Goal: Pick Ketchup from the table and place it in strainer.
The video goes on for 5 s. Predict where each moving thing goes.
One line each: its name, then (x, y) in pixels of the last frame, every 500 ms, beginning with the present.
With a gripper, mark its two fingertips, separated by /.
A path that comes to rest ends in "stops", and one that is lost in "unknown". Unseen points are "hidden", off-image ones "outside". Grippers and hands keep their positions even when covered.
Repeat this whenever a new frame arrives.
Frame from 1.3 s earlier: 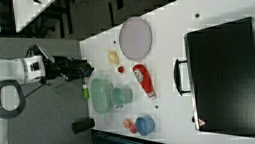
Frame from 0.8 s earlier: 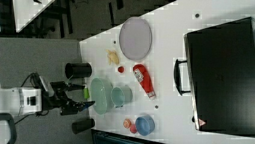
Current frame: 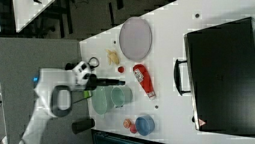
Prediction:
red ketchup bottle: (144, 81) (144, 81) (144, 81) (144, 81) (143, 80) (122, 84) (100, 88) (82, 91) (91, 93) (101, 96) (101, 96)
black robot gripper: (125, 83)/(118, 82) (133, 82)/(125, 81) (142, 80)/(133, 80) (150, 79)/(140, 79) (150, 79)/(143, 79) (129, 83)/(122, 83) (107, 88)/(101, 87) (90, 92)/(84, 91) (96, 94)/(91, 93) (103, 96)/(98, 96) (99, 92)/(93, 88)

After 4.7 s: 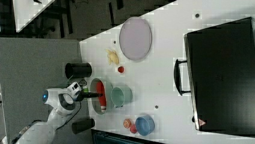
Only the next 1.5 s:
black robot gripper: (103, 95)/(97, 94) (97, 90)/(90, 84) (90, 86)/(82, 73) (87, 83)/(78, 67)

